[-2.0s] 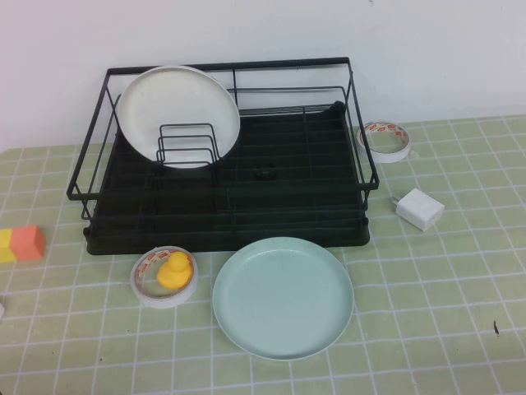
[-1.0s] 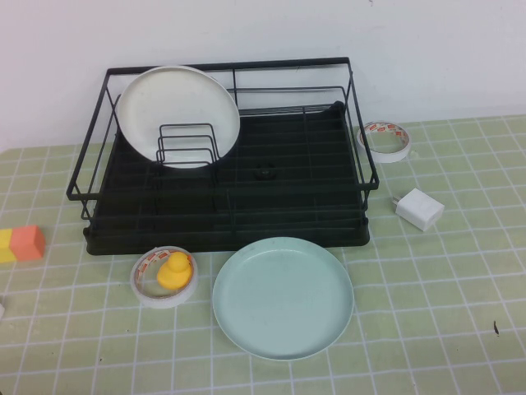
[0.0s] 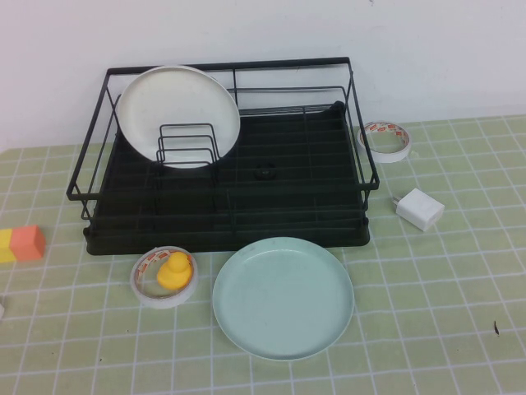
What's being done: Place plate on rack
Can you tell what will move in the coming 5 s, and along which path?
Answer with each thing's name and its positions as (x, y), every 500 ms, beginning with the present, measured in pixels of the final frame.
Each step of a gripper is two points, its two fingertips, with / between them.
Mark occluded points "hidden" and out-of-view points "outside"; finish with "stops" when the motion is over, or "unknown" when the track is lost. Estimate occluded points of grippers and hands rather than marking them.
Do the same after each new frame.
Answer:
light blue plate: (283, 298) (283, 298) (283, 298) (283, 298) (283, 298) (283, 298) (275, 299) (261, 330) (184, 331) (149, 283) (125, 222)
robot's left gripper: outside outside (24, 303)/(24, 303) (44, 301)/(44, 300) (105, 337)/(105, 337) (97, 327)/(97, 327) (101, 327)/(101, 327) (116, 337)/(118, 337) (102, 313)/(138, 296) (114, 295)/(124, 297) (86, 179)/(97, 191)
robot's right gripper: outside outside outside (488, 308)/(488, 308) (357, 295)/(357, 295) (338, 300)/(359, 297) (329, 309)/(344, 308) (323, 307)/(324, 307) (253, 292)/(254, 292) (229, 280)/(236, 266) (319, 168)/(323, 153)

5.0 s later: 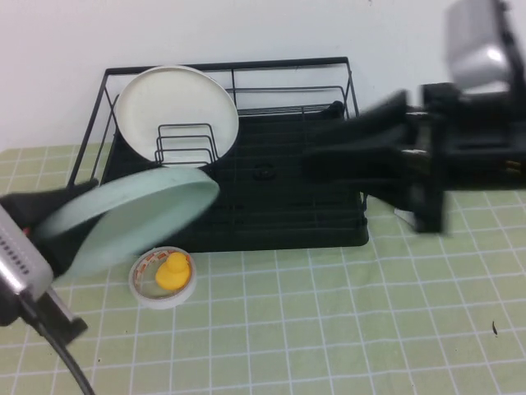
light blue plate: (125, 222) (149, 130) (170, 96) (180, 108) (184, 135) (193, 128) stops
robot's left gripper: (86, 179)/(97, 191) (134, 58)/(141, 69) (171, 49)/(176, 59) (182, 70)/(186, 79) (174, 63)/(191, 97) outside outside (28, 83)/(29, 83) (248, 212)/(248, 212) (238, 213)/(238, 213) (90, 195)/(91, 195)
robot's right gripper: (319, 168)/(323, 153) (514, 326)/(513, 325) outside outside outside outside outside outside outside stops

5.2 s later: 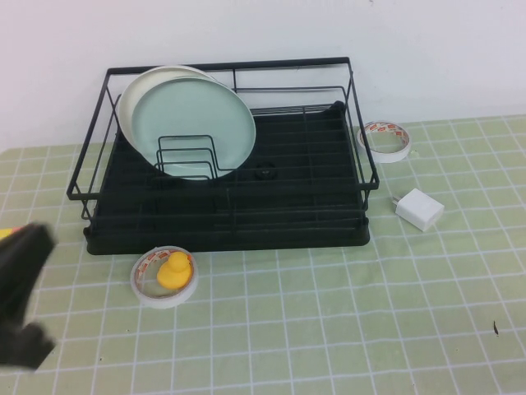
robot's left gripper: (31, 240)/(31, 240) outside outside outside outside outside outside outside stops

